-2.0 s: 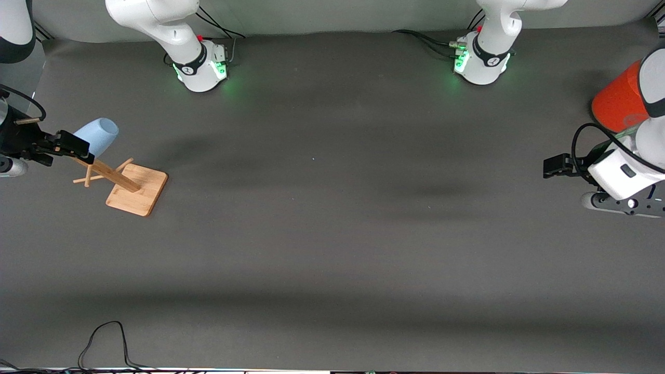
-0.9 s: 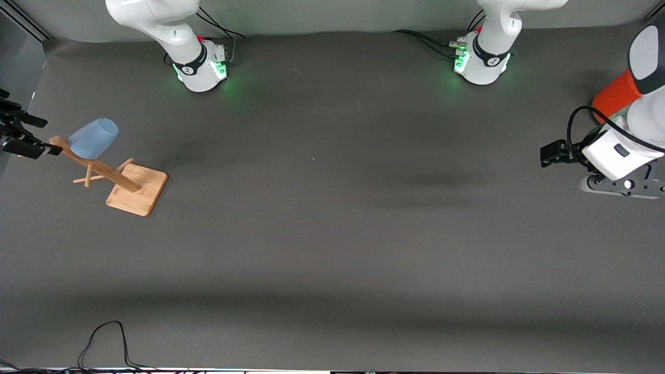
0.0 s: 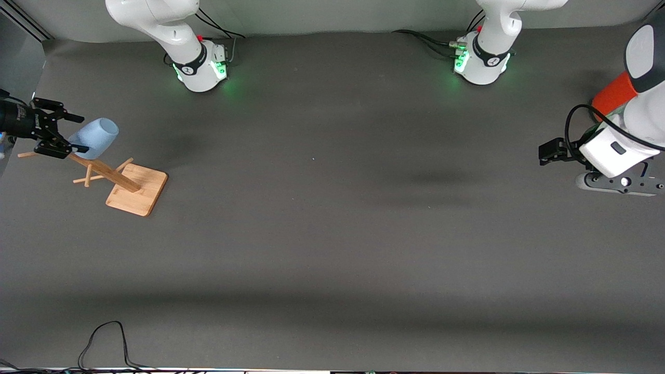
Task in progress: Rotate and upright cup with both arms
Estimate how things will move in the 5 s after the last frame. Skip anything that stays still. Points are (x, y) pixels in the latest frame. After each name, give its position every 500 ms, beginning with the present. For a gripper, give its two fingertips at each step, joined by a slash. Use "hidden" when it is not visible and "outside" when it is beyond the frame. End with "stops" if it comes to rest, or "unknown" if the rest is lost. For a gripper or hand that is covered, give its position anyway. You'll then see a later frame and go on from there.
light blue cup: (95, 137) (95, 136) (97, 136) (113, 131) (170, 129) (280, 142) (327, 160) (348, 171) stops
robot's left gripper: (543, 162)/(585, 166) (543, 162)/(585, 166) (543, 162)/(585, 166) (542, 162)/(585, 166) (542, 162)/(584, 166) (542, 162)/(584, 166) (542, 162)/(584, 166) (542, 162)/(584, 166) (542, 162)/(584, 166) (512, 159)/(554, 163) (399, 159)/(438, 161)
robot's right gripper: (84, 121)/(88, 149) (92, 123)/(96, 147) (95, 124)/(97, 147) (100, 116)/(102, 141) (163, 115)/(167, 140) (275, 129)/(281, 153) (325, 150)/(327, 172) (346, 157)/(348, 177) (336, 156)/(344, 182) (257, 177)/(276, 201) (119, 171)/(148, 185)

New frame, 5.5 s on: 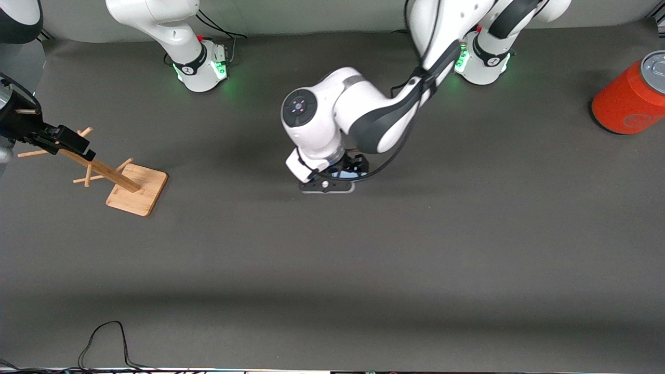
light blue cup: (349, 171) (349, 171) hidden hidden hidden hidden (373, 197) (365, 194) stops
robot's left gripper: (328, 175)/(360, 174) (323, 178)/(350, 182) (330, 177)/(354, 185) (344, 179)/(357, 187) (351, 183)/(352, 183) (361, 196)/(362, 197) (389, 210)/(390, 210) (378, 204)/(379, 204) (369, 199)/(371, 200) (368, 201)/(373, 203) (358, 189)/(385, 199)
robot's right gripper: (59, 151)/(92, 157) (68, 149)/(101, 154) (72, 150)/(105, 155) (75, 151)/(108, 156) (75, 151)/(108, 156) (75, 151)/(108, 156) (74, 152)/(108, 156) (71, 152)/(105, 157) (67, 153)/(102, 156) (70, 146)/(106, 150) (72, 142)/(108, 146)

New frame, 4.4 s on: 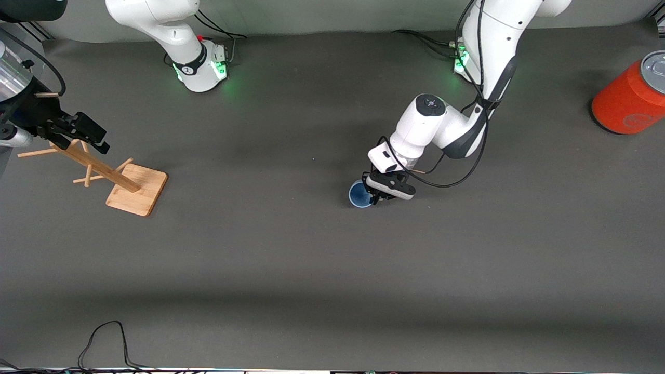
light blue cup: (361, 194) (362, 193) (367, 189) (367, 187) (375, 173) (376, 166) (376, 168) (375, 171) (375, 177) stops
robot's left gripper: (370, 202)/(372, 203) (360, 194)/(383, 203) (344, 172)/(370, 181) (342, 169)/(369, 177) (325, 168)/(354, 175) (355, 186)/(385, 191) (438, 190)/(474, 197) (545, 182)/(588, 186) (531, 173)/(570, 178) (526, 167)/(564, 172) (534, 154)/(576, 160)

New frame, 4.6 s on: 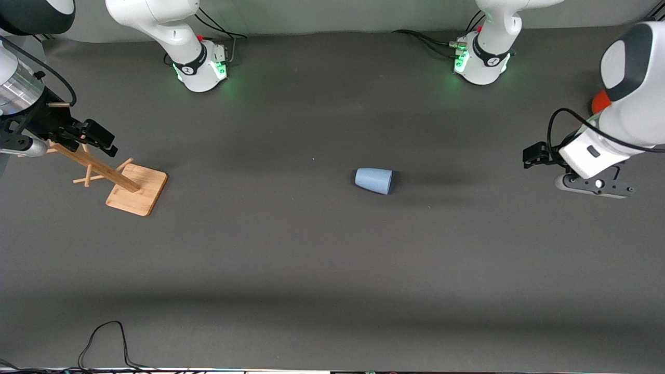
robot's left gripper: (526, 165)/(565, 171) (538, 150)/(580, 155) (531, 136)/(573, 142) (420, 140)/(455, 147) (385, 155)/(413, 161) (371, 163)/(396, 165) (367, 166)/(388, 166) (374, 167)/(399, 171) (379, 176)/(404, 181) (368, 174)/(384, 175) (367, 173)/(368, 173)
robot's right gripper: (78, 149)/(113, 153) (74, 148)/(109, 152) (71, 144)/(106, 150) (75, 144)/(110, 149) (75, 143)/(110, 147) (74, 140)/(110, 144) (76, 136)/(112, 140) stops

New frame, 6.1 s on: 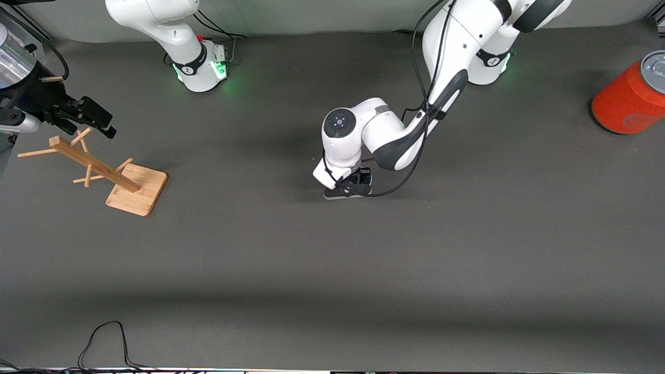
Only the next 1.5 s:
robot's left gripper: (341, 187)/(352, 186) (341, 176)/(371, 172) (408, 163)/(445, 163) (518, 165)/(560, 167)
robot's right gripper: (76, 132)/(112, 135) (91, 138)/(128, 139) (96, 153)/(132, 153) (95, 158)/(132, 158)

